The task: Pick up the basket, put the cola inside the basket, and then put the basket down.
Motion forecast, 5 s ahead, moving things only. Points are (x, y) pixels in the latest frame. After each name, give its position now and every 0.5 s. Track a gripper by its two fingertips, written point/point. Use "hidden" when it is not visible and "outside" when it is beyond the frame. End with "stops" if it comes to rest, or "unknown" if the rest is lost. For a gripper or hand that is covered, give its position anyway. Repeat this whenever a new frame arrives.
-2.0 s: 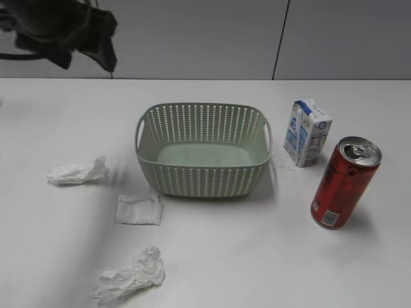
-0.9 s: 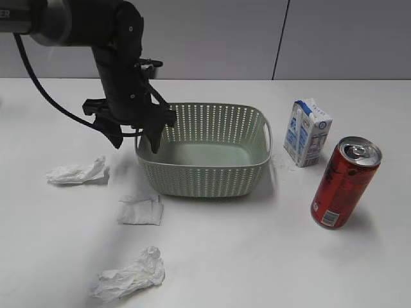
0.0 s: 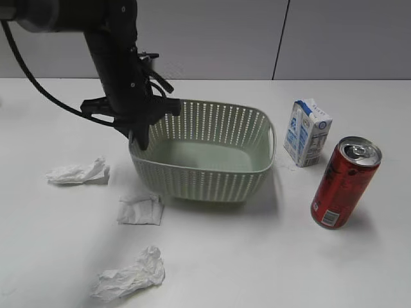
pale green perforated basket: (202, 151) (187, 150) (177, 148) (185, 147) (187, 166) (191, 163) (192, 160) stops
red cola can: (345, 182) (345, 182) (345, 182) (345, 182) (345, 182) (345, 182) (348, 177) (351, 170) (308, 142) (254, 108) (230, 130)
robot's left gripper: (145, 145)/(146, 145) (132, 119)/(132, 119) (107, 157)/(107, 157) (119, 153)/(119, 153) (123, 167)/(123, 167) (128, 165)/(128, 165) (131, 162)/(132, 162) stops
robot's right gripper: outside outside outside (399, 100)/outside (349, 126)/(395, 122) (338, 140)/(382, 137) (332, 167)/(373, 164) (339, 162)/(371, 161) (338, 40)/(372, 45) (245, 65)/(278, 51) (215, 128)/(238, 107)

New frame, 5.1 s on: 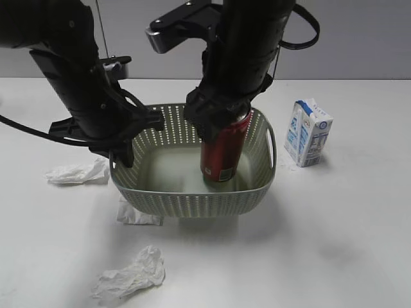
pale green perforated basket: (193, 160) (191, 163) (188, 167) (187, 173) (184, 173) (191, 171) (194, 153) (192, 139) (194, 146) (196, 152) (196, 153)
red cola can: (226, 139) (221, 156) (219, 163) (218, 167) (217, 169) (223, 163) (222, 142) (217, 126) (217, 134) (217, 142) (217, 143)
robot's left gripper: (131, 163)/(131, 163) (129, 163)/(129, 163) (126, 167)/(126, 167) (124, 172)/(124, 172) (122, 172)/(122, 172) (128, 172)/(128, 172) (129, 162)/(129, 162) (137, 147)/(137, 147) (126, 149)/(163, 144) (100, 60)/(139, 54) outside
robot's right gripper: (214, 133)/(237, 112) (202, 134)/(233, 108) (248, 49)/(283, 36) (368, 41)/(409, 38) outside outside outside stops

